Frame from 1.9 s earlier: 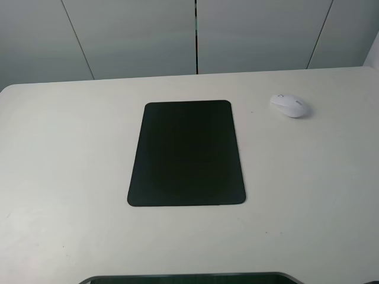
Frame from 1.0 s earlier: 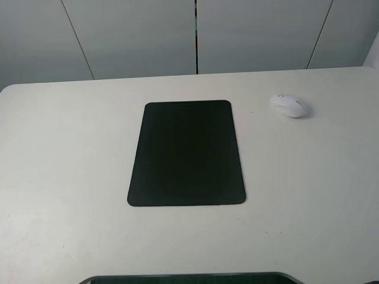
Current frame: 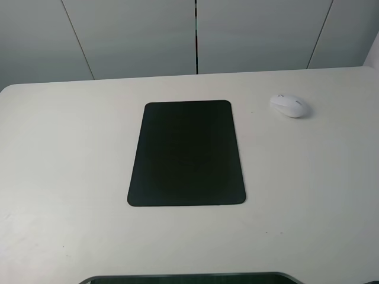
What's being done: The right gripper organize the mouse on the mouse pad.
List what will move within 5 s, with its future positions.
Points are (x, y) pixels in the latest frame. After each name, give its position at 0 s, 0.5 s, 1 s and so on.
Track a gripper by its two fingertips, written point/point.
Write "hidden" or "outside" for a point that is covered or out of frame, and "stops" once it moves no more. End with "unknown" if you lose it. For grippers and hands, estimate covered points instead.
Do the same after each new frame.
right gripper: outside outside outside (339, 44)/(342, 42) (321, 55)/(324, 53) (298, 79)/(304, 75) (288, 101)/(298, 93) (283, 105)/(297, 96) (279, 109)/(297, 98) (280, 106)/(298, 95) (280, 109)/(297, 98)

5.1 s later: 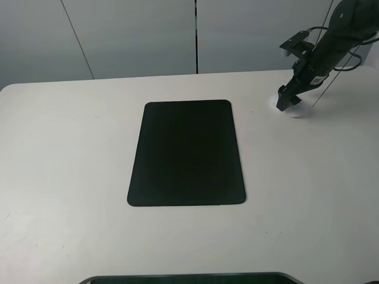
white computer mouse: (289, 106) (289, 106) (290, 105) (289, 105) (290, 102) (297, 87) (289, 71) (254, 67) (205, 76) (195, 110) (196, 121)
right gripper: (280, 109)/(297, 99) (279, 116)/(297, 104) (283, 113)/(295, 103) (282, 113)/(294, 102) (283, 110)/(295, 99) (288, 95)/(302, 84) (278, 79)/(297, 67) (241, 75)/(267, 64) (189, 80)/(221, 76) (180, 116)/(211, 112) (182, 127)/(211, 122)

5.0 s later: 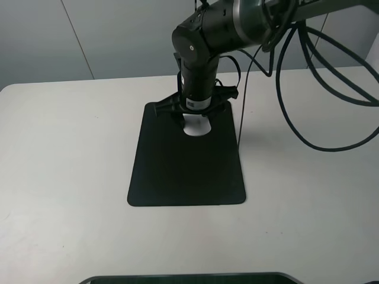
white computer mouse: (196, 121) (197, 126) (197, 129) (195, 129) (193, 133) stops
right gripper: (182, 127)/(211, 122) (183, 132)/(211, 128) (183, 135)/(211, 131) (181, 134)/(209, 130) (178, 139)/(208, 134) (172, 137)/(214, 129) (180, 108)/(226, 95) (244, 82)/(300, 68) (298, 60)/(362, 46) outside outside

